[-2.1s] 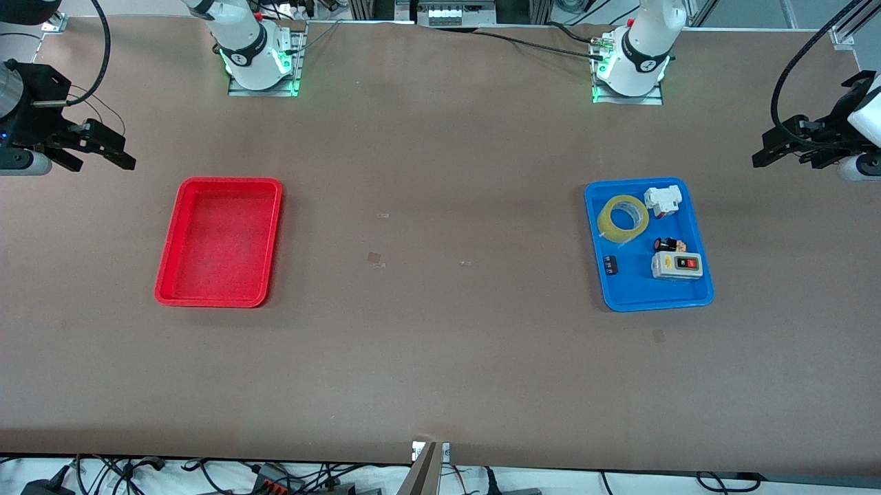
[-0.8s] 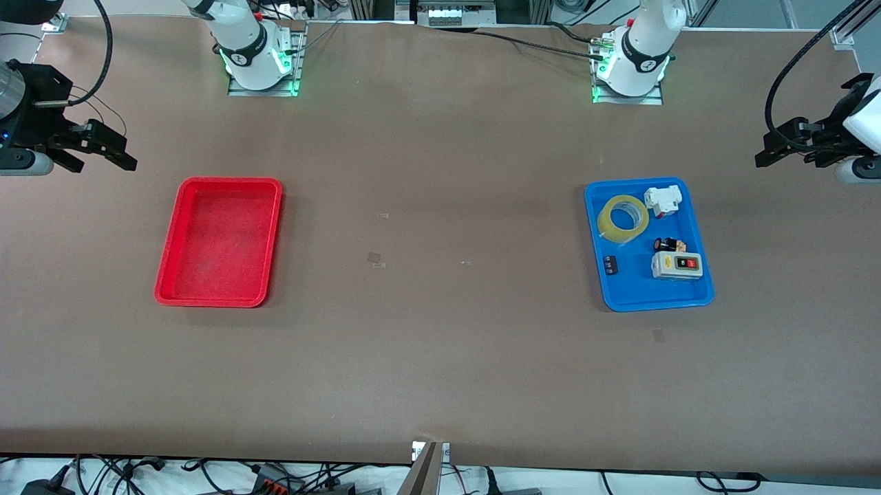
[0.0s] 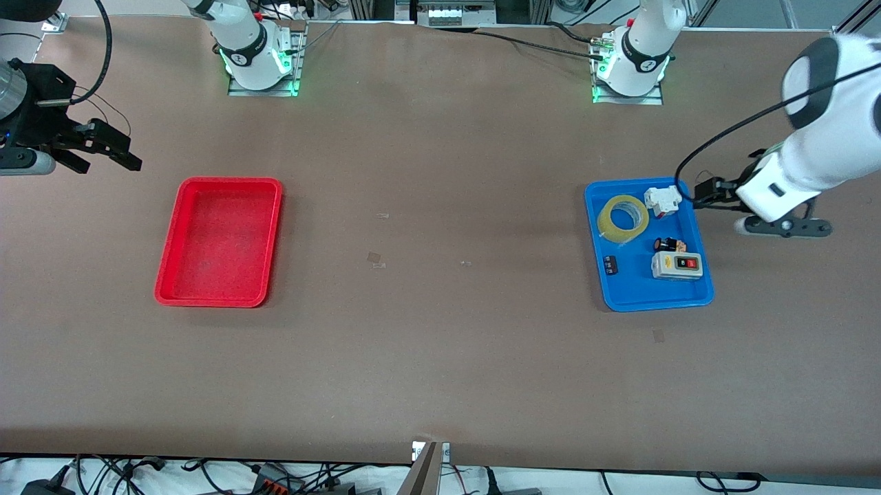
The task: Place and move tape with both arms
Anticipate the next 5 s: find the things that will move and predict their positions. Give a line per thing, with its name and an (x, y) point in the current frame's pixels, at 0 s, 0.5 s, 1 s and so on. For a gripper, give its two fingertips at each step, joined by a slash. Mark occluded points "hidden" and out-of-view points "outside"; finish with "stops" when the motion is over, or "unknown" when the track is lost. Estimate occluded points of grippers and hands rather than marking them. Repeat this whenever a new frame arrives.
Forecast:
yellow tape roll: (624, 219) (624, 219) (623, 219) (623, 220) (588, 225) (529, 233) (471, 239) (424, 235) stops
robot's left gripper: (699, 203)/(746, 206) (654, 211)/(693, 215) (634, 220)/(670, 223) (632, 221)/(656, 222) (647, 218)/(655, 218) (595, 226)/(603, 225) (481, 234)/(488, 231) (435, 228)/(445, 223) (461, 243)/(495, 225) (592, 231)/(632, 215) (724, 183)/(772, 179)
robot's right gripper: (84, 166)/(133, 165) (81, 166)/(131, 165) (81, 166)/(131, 165) (81, 166)/(131, 165) (81, 166)/(131, 165) (82, 165)/(132, 164) (82, 165)/(132, 164) (87, 167)/(133, 166) (104, 176)/(148, 175) (203, 215)/(245, 206) (322, 228)/(361, 219)

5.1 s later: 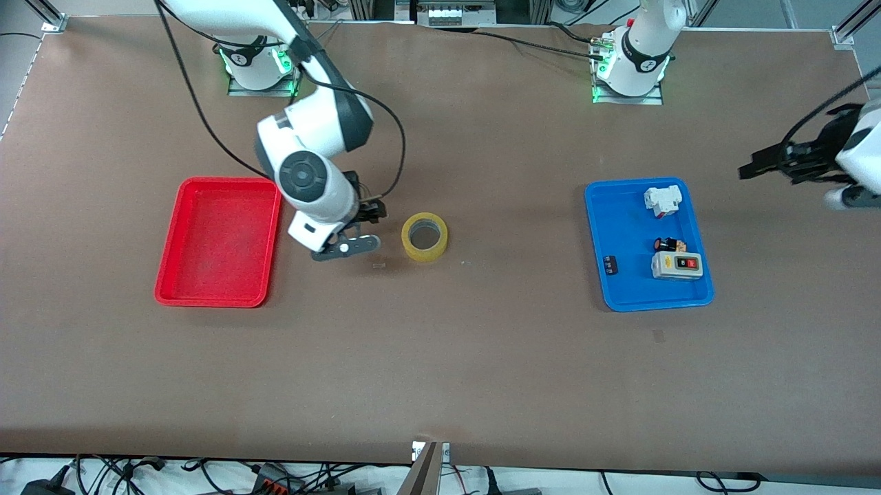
yellow tape roll: (424, 237) (424, 237) (424, 237) (425, 239) (397, 250) (299, 256) (228, 245) (220, 237) stops
robot's left gripper: (747, 173)/(797, 172) (785, 170)/(846, 172) (781, 150)/(842, 155) (775, 150)/(837, 155) (776, 155)/(837, 160) (776, 155)/(837, 160) (775, 155)/(837, 160) (774, 155)/(836, 160) (770, 157)/(831, 163) stops
robot's right gripper: (337, 229)/(376, 221) (376, 240)/(413, 236) (391, 241)/(426, 237) (399, 247)/(423, 244) (394, 254)/(403, 254) (268, 260)/(277, 261) (198, 248)/(206, 249) (200, 239)/(208, 240) (194, 238)/(212, 238) (129, 225)/(173, 225) (70, 210)/(121, 211)

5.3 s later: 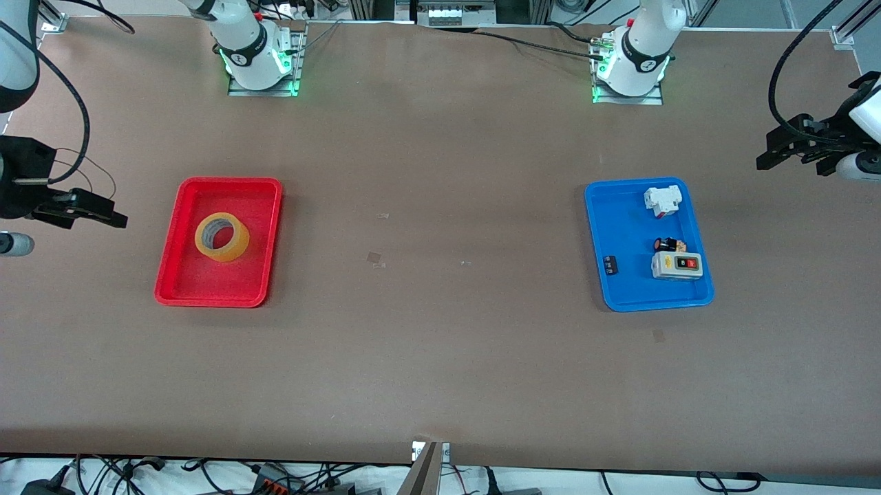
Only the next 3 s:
robot's right gripper: (68, 220)/(118, 221) (58, 225)/(110, 225) (83, 192)/(131, 192) (83, 190)/(131, 190) (79, 189)/(127, 190) stops

